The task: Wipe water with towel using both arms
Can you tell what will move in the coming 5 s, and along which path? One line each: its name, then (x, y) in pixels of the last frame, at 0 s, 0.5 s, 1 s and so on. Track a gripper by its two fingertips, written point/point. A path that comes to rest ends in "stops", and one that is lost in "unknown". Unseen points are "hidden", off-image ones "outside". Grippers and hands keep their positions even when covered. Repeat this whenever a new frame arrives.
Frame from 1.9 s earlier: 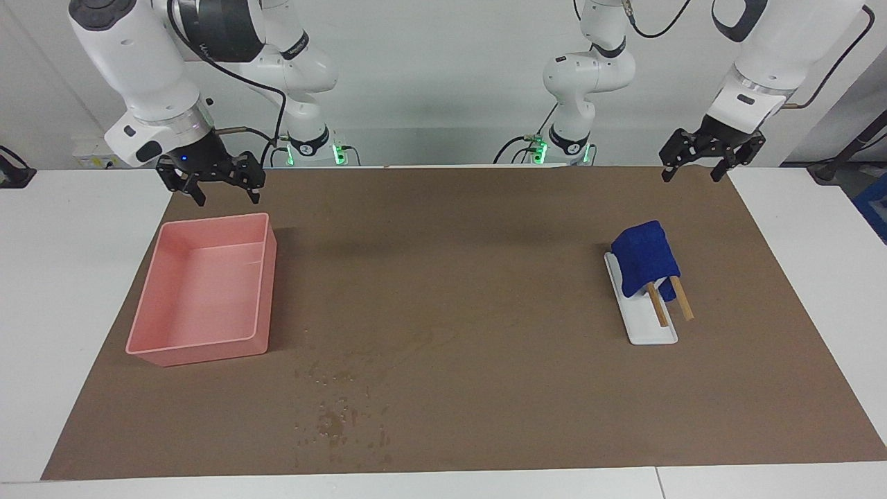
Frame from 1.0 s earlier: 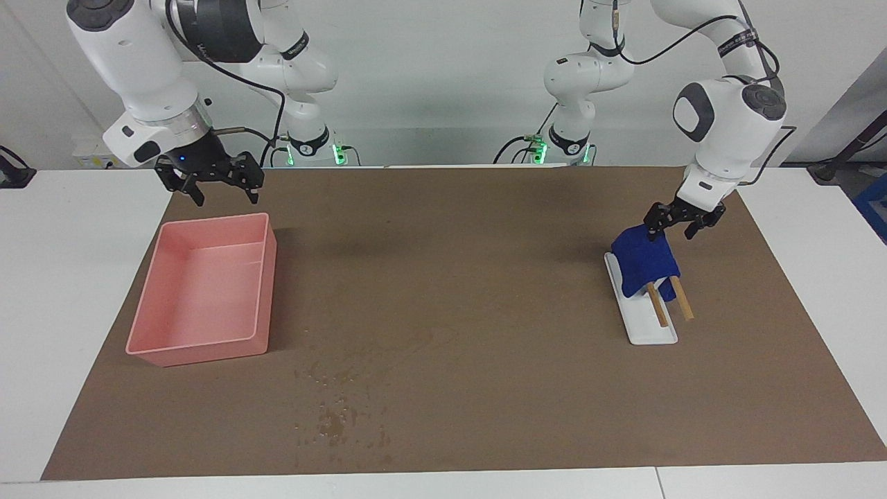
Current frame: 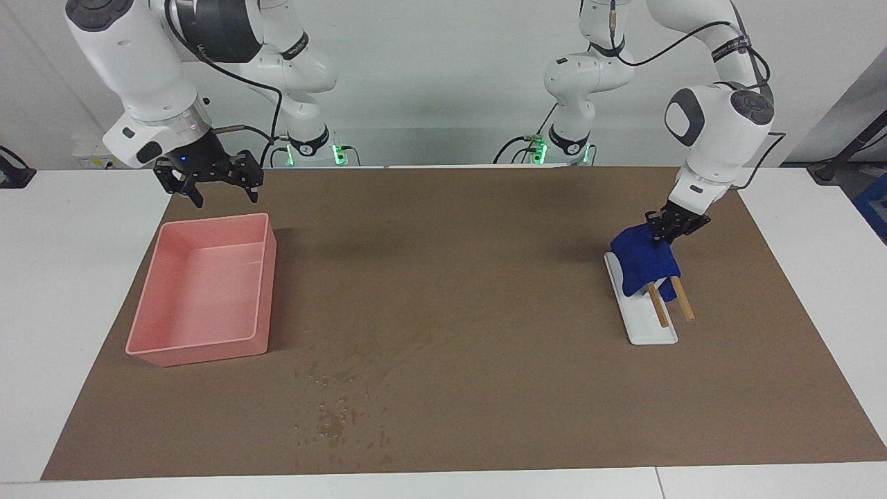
blue towel: (646, 258) (646, 258) (646, 258) (645, 257) (641, 253) (604, 243) (486, 218) (433, 212) (420, 208) (404, 204) (399, 204)
robot's left gripper: (658, 246)/(667, 245) (658, 246)/(668, 245) (657, 246)/(674, 245) (665, 246)/(669, 246) (660, 243)/(663, 243) (584, 225)/(586, 224) (480, 204)/(482, 203) (438, 196)/(438, 195) (422, 187)/(422, 185) (407, 178)/(407, 177) (407, 179)/(407, 178)
robot's right gripper: (203, 204)/(253, 199) (205, 204)/(256, 199) (207, 204)/(257, 198) (207, 204)/(257, 198) (207, 204)/(258, 198) (245, 198)/(288, 197) (303, 188)/(329, 199) (360, 183)/(363, 209) (389, 180)/(392, 208) (407, 181)/(412, 205) (412, 193)/(414, 198)

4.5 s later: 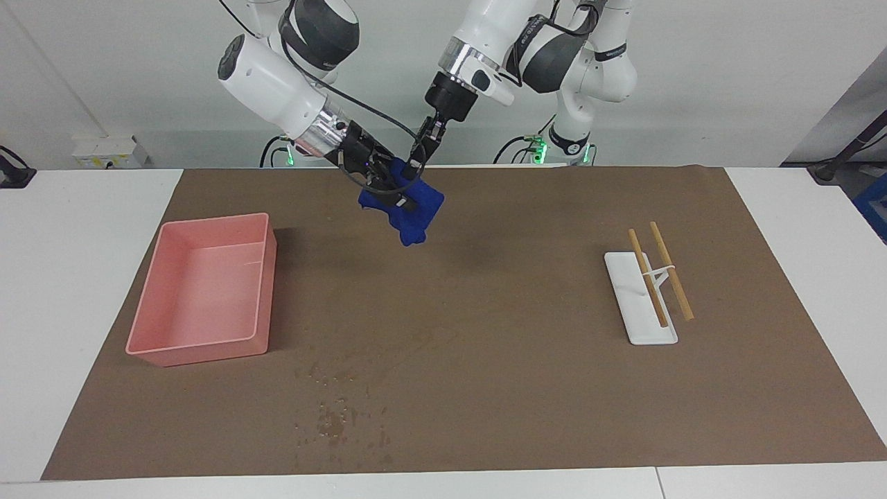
blue towel: (403, 204) (399, 204) (398, 203) (387, 205) (360, 226) (356, 257) (330, 284) (323, 316) (344, 325) (417, 301) (425, 281)
robot's left gripper: (407, 178)/(407, 177) (407, 179)/(407, 178) (408, 179)/(408, 178) (463, 210)/(468, 198) (556, 239)/(573, 225) (606, 214)/(647, 210) (628, 187)/(676, 190) (629, 187)/(677, 191) (644, 177)/(692, 180) (659, 182)/(707, 185) (653, 184)/(699, 187)
robot's right gripper: (407, 181)/(412, 205) (412, 193)/(414, 198) (413, 193)/(414, 197) (399, 188)/(403, 191) (369, 213)/(375, 214) (364, 248)/(369, 249) (332, 279)/(338, 278) (322, 320)/(328, 320) (382, 325)/(388, 325) (445, 294)/(450, 295) (429, 261)/(434, 262)

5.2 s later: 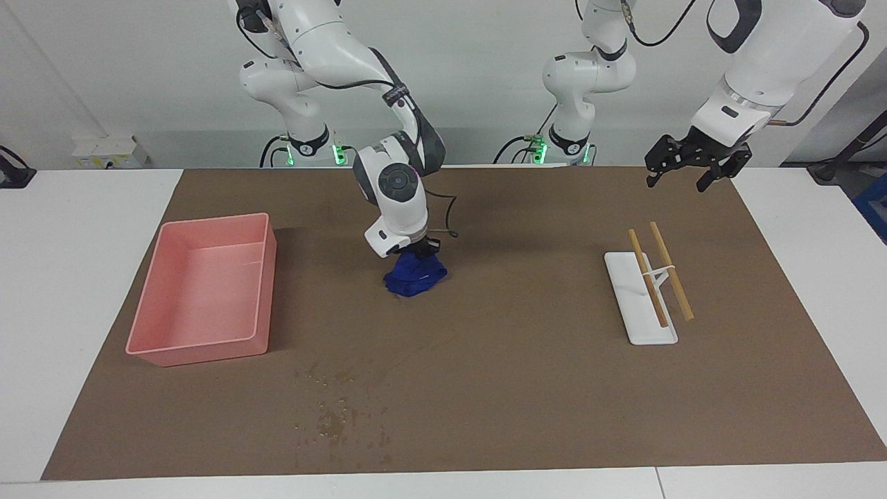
blue towel: (416, 274) (354, 304) (357, 295) (378, 274) (380, 258) (356, 266) (332, 294) (326, 329) (341, 346) (396, 331) (389, 307)
robot's right gripper: (411, 258)/(417, 259) (346, 288)/(353, 287) (344, 286)/(350, 285) (392, 260)/(397, 262) (385, 240)/(390, 241) (345, 254)/(351, 254) (329, 283)/(335, 282) (321, 319)/(328, 317) (333, 340)/(340, 339) (407, 318)/(414, 319) (408, 294)/(415, 295)

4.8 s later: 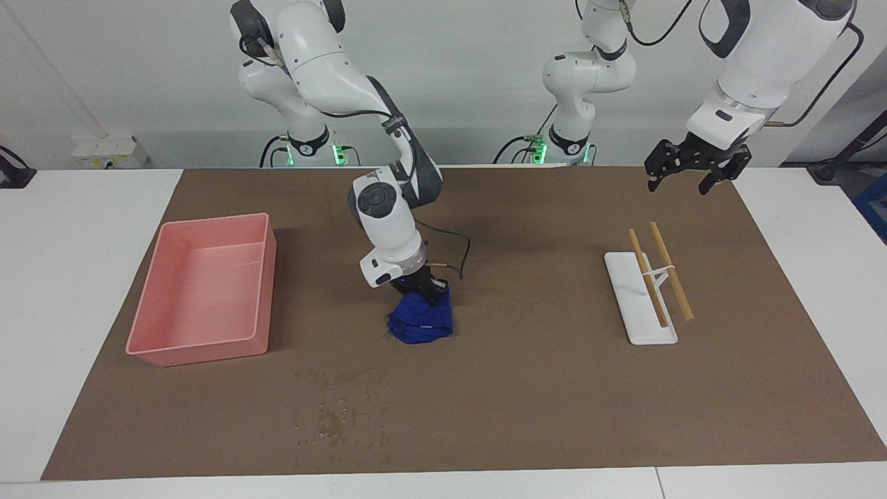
blue towel: (421, 315) (334, 295) (267, 266) (225, 260) (202, 261) (220, 279) stops
robot's right gripper: (425, 302)/(431, 303) (341, 287)/(347, 286) (271, 240)/(279, 239) (199, 239)/(208, 237) (197, 248)/(206, 245) (180, 248)/(215, 236) (180, 188)/(232, 178) (231, 173)/(282, 170) (230, 173)/(280, 172) (218, 178)/(267, 179) (181, 181)/(232, 181)

